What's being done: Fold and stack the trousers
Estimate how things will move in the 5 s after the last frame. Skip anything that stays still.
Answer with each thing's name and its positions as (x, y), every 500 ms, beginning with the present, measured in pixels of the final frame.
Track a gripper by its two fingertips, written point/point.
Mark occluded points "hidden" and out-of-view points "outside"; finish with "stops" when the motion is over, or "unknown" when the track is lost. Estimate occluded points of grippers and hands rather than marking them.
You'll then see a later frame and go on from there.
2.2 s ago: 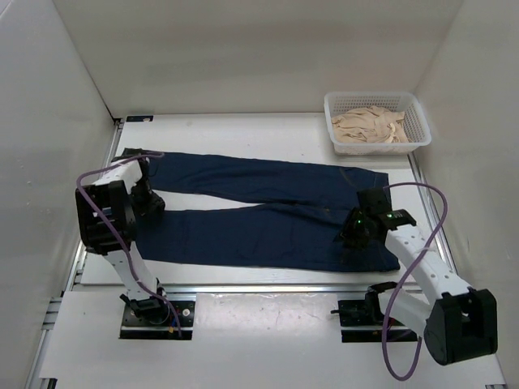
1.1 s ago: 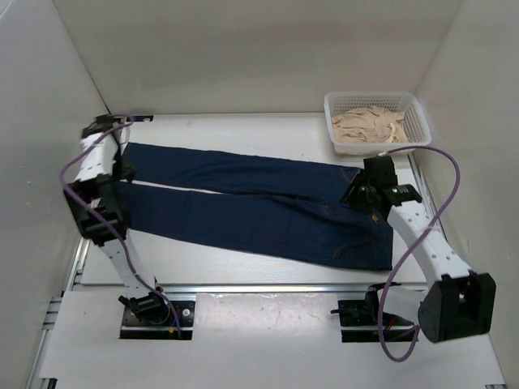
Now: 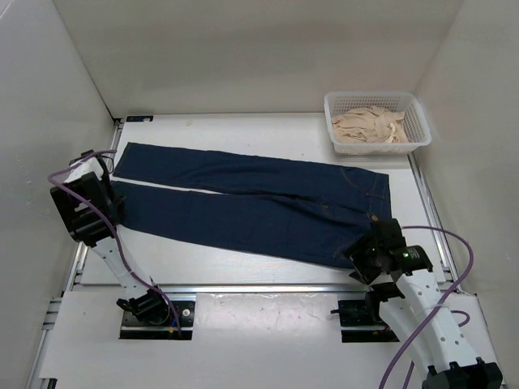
dark blue jeans: (258, 206) (259, 205) (258, 192) (262, 185) (269, 182) (270, 182) (265, 181) (268, 181) (266, 181) (264, 180) (267, 172)
robot's left gripper: (120, 220)/(120, 220) (118, 212)/(118, 212) (114, 191)/(114, 191) (126, 149)/(126, 149) (136, 141)/(136, 141) (134, 148)/(134, 148) (122, 155)/(122, 155) (135, 146)/(141, 141) (118, 149)/(131, 138) (135, 189)/(154, 176) (144, 176)/(144, 176)
robot's right gripper: (339, 258)/(350, 273) (340, 256)/(348, 269) (358, 232)/(358, 232) (364, 185)/(364, 185) (361, 167)/(361, 167) (367, 170)/(367, 170) (371, 177)/(371, 177) (360, 151)/(376, 165) (363, 186)/(383, 204) (369, 197)/(382, 219) (373, 203)/(374, 205)

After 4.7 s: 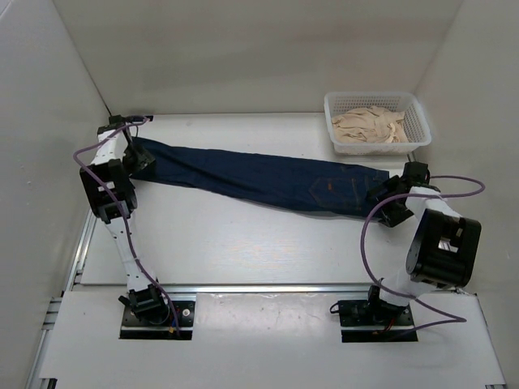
dark blue jeans: (264, 180) (268, 169) (272, 162) (266, 188) (263, 200) (263, 200) (263, 200) (278, 201) (288, 203) (294, 205) (297, 206)
robot's left gripper: (135, 187)/(152, 173) (144, 174)/(144, 174) (138, 148)/(138, 148) (114, 200)/(130, 184) (113, 194)/(129, 179) (113, 197)/(123, 186) (121, 186)/(121, 186) (166, 137)/(166, 137) (228, 168)/(228, 168) (241, 155)/(241, 155) (261, 198)/(282, 198)
robot's right gripper: (368, 199)/(380, 219) (375, 198)/(375, 198) (391, 161)/(393, 164) (396, 192)/(413, 217) (391, 185)/(409, 207) (386, 185)/(405, 206) (383, 185)/(403, 206) (383, 182)/(402, 203) (382, 184)/(401, 205) (382, 184)/(401, 206) (380, 188)/(399, 209)

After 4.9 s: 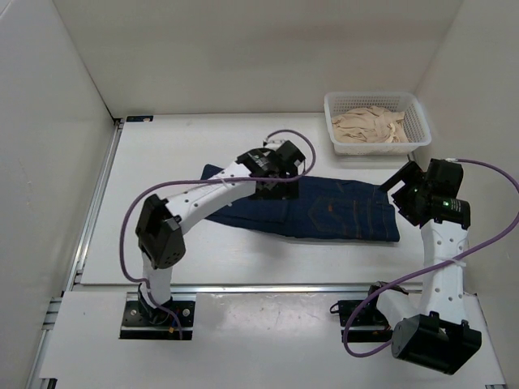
dark blue jeans: (298, 206) (296, 206) (293, 205) (293, 205) (267, 199) (253, 193) (269, 195) (271, 200) (270, 199) (270, 199) (278, 194)
robot's left gripper: (261, 197)/(288, 196) (269, 182)/(288, 183) (202, 184)/(215, 181) (192, 198)/(206, 194) (183, 179)/(183, 179) (232, 136)/(232, 136) (282, 161)/(282, 161) (261, 179)/(274, 178) (204, 192)/(214, 189) (206, 198)/(215, 196) (209, 193)/(216, 192)
robot's right gripper: (381, 188)/(400, 209) (380, 189)/(399, 210) (377, 193)/(396, 214) (375, 193)/(394, 214) (374, 193)/(394, 214) (374, 193)/(393, 214) (374, 193)/(393, 214) (367, 202)/(386, 221) (319, 214)/(337, 226) (305, 222)/(308, 223) (318, 193)/(318, 193)

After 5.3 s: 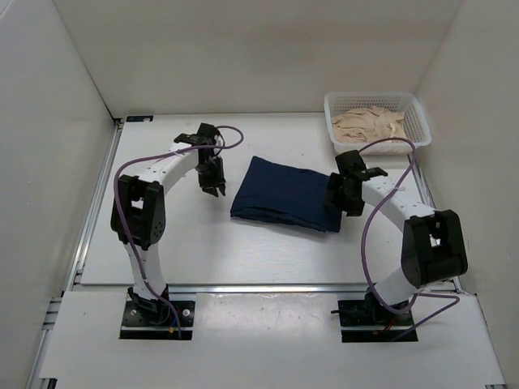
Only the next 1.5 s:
robot's left gripper: (219, 196)/(225, 194) (247, 220)/(247, 220) (233, 245)/(233, 245) (241, 181)/(241, 181)
robot's right gripper: (326, 207)/(346, 214) (328, 213)/(339, 218) (329, 214)/(329, 214) (334, 168)/(358, 176)

